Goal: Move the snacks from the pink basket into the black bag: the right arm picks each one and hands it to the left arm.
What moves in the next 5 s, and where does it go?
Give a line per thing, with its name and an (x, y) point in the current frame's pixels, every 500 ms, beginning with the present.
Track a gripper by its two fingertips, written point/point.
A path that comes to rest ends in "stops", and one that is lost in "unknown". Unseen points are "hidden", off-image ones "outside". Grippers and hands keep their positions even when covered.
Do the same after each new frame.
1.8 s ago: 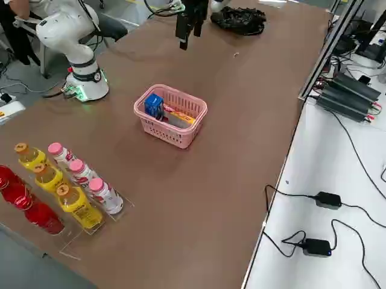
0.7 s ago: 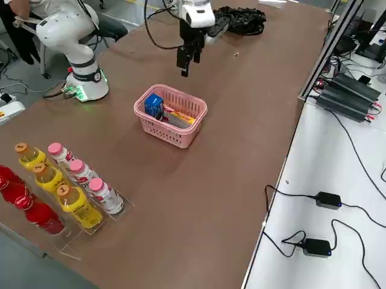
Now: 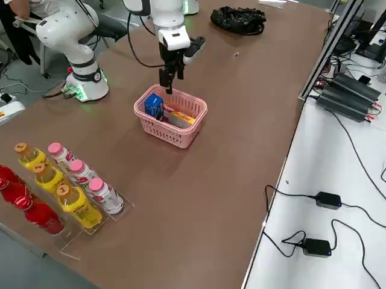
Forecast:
robot's right gripper: (170, 93)/(180, 80) (164, 94)/(175, 81) (151, 105)/(162, 92) (142, 113)/(153, 100) (149, 107)/(160, 93) (152, 105)/(162, 91) (151, 107)/(162, 94) (151, 109)/(162, 96) (151, 111)/(162, 98) stops

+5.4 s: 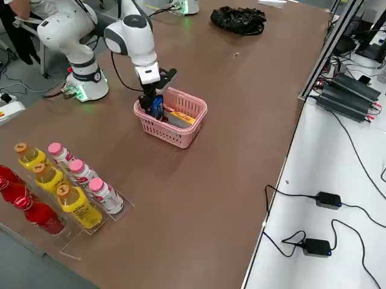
blue snack box: (154, 110) (154, 110) (154, 110) (153, 106) (153, 103) (155, 90) (164, 74) (176, 57) (183, 46) hidden hidden
robot's right gripper: (152, 112)/(161, 101) (153, 112)/(160, 103) (154, 111)/(160, 104) (153, 110)/(159, 103) (153, 104)/(159, 97) (158, 86)/(164, 79) (161, 69)/(167, 62) (173, 54)/(179, 45) (193, 40)/(199, 30) (218, 23)/(223, 12) (233, 2)/outside

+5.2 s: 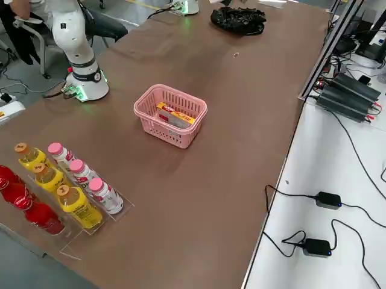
robot's right gripper: outside outside outside outside outside outside outside outside outside (233, 18)/outside (214, 37)/(218, 21)

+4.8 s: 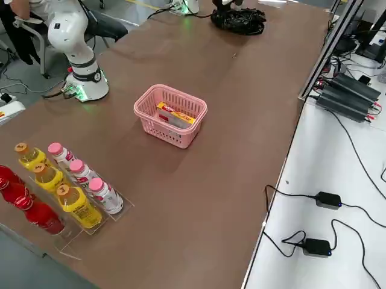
robot's left gripper: outside (248, 1)/outside (248, 8)/(244, 3) (252, 10)/(244, 1) outside outside outside outside stops
robot's right gripper: (222, 29)/(227, 11) (205, 51)/(209, 38) (183, 78)/(192, 65) (175, 92)/(185, 80) (172, 101)/(182, 89) (170, 107)/(180, 95) (170, 114)/(179, 103) (171, 117)/(179, 106) (172, 119)/(180, 108) (172, 119)/(180, 110) (173, 121)/(180, 112)

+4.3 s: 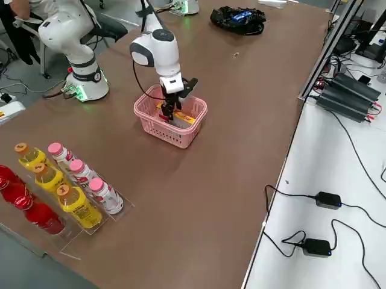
yellow and white snack box: (176, 119) (176, 119) (176, 119) (176, 120) (175, 120) (175, 121) (175, 121) (174, 121) (173, 116) (171, 108) (171, 99)
robot's right gripper: (172, 119)/(179, 109) (172, 120)/(180, 111) (173, 123)/(180, 113) (174, 124)/(180, 115) (174, 124)/(180, 116) (175, 124)/(179, 117) (176, 123)/(179, 119) (176, 122)/(178, 119) (173, 118)/(175, 115) (172, 110)/(174, 107) (173, 103)/(174, 100)

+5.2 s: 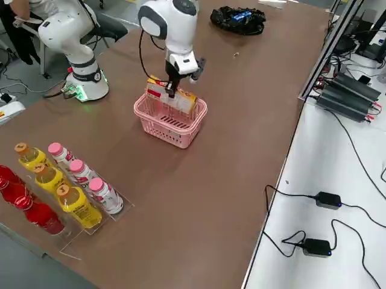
yellow and white snack box: (171, 95) (190, 70) (208, 45) (226, 21) (240, 2) (238, 2) (236, 1) (235, 1) (237, 0) (238, 0) (245, 0)
robot's right gripper: (172, 97)/(173, 94) (185, 78)/(186, 75) (215, 38)/(214, 36) (237, 16)/(235, 14) outside outside outside outside outside outside outside

